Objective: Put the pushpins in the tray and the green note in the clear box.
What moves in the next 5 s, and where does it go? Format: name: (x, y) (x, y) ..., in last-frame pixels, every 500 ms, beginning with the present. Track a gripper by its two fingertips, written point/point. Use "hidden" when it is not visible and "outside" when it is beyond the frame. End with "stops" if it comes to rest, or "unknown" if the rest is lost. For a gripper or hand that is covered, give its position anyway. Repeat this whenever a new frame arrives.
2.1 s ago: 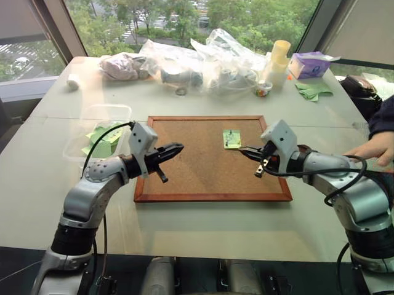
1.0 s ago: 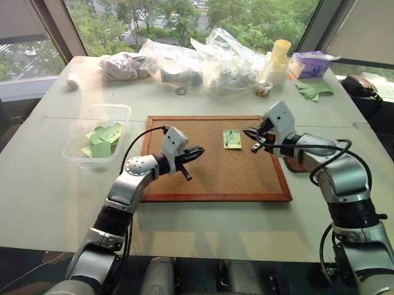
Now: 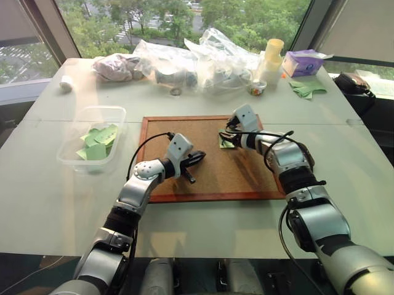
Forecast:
green pushpin: (227, 132) (233, 121) (274, 128) (286, 150) (286, 155) (286, 155) (286, 155) hidden hidden hidden hidden
right gripper: (219, 133)/(228, 130) (230, 121)/(233, 120) (272, 127)/(274, 126) (282, 145)/(285, 144) (276, 142)/(282, 140) (287, 147)/(293, 145) (282, 142)/(289, 141) (226, 144)/(239, 138) (228, 143)/(238, 138) (232, 143)/(238, 139) (236, 143)/(238, 141)

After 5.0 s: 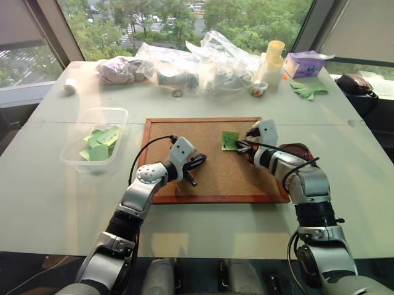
yellow pushpin: (236, 143) (236, 142) (235, 141) (235, 141) hidden (239, 142) (267, 144) (295, 146) hidden hidden (294, 149)
right gripper: (236, 143)/(238, 141) (235, 142)/(238, 140) (234, 141)/(238, 140) (231, 137)/(237, 134) (225, 141)/(234, 136) (235, 143)/(242, 139) (264, 145)/(269, 141) (293, 146)/(295, 144) (279, 145)/(292, 140) (256, 143)/(276, 137) (214, 147)/(227, 140)

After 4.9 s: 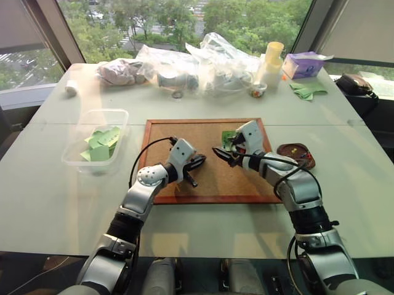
green paper note: (230, 141) (230, 141) (228, 140) (224, 138) (221, 139) (219, 141) (214, 142) (208, 143) (202, 135) (188, 121) (175, 106)
left gripper: (206, 157)/(204, 155) (204, 157)/(203, 155) (206, 157)/(204, 155) (209, 154)/(207, 152) (216, 146)/(214, 144) (222, 139)/(221, 137) (217, 138)/(216, 136) (210, 136)/(209, 134) (203, 128)/(201, 126) (188, 113)/(186, 112) (174, 98)/(171, 97)
right gripper: (212, 148)/(228, 139) (219, 144)/(223, 143) (218, 145)/(220, 143) (214, 145)/(216, 143) (212, 148)/(215, 145) (211, 151)/(213, 147) (232, 139)/(236, 137) (278, 139)/(281, 132) (292, 156)/(298, 144) (276, 142)/(290, 130) (260, 128)/(282, 116)

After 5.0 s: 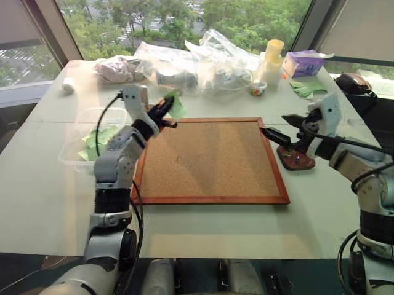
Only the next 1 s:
green paper note: (175, 106) (98, 121) (98, 133)
left gripper: (174, 98)/(171, 97) (99, 113)/(96, 112) (97, 111)/(75, 116)
right gripper: (260, 128)/(282, 116) (225, 143)/(241, 126) (220, 150)/(234, 131)

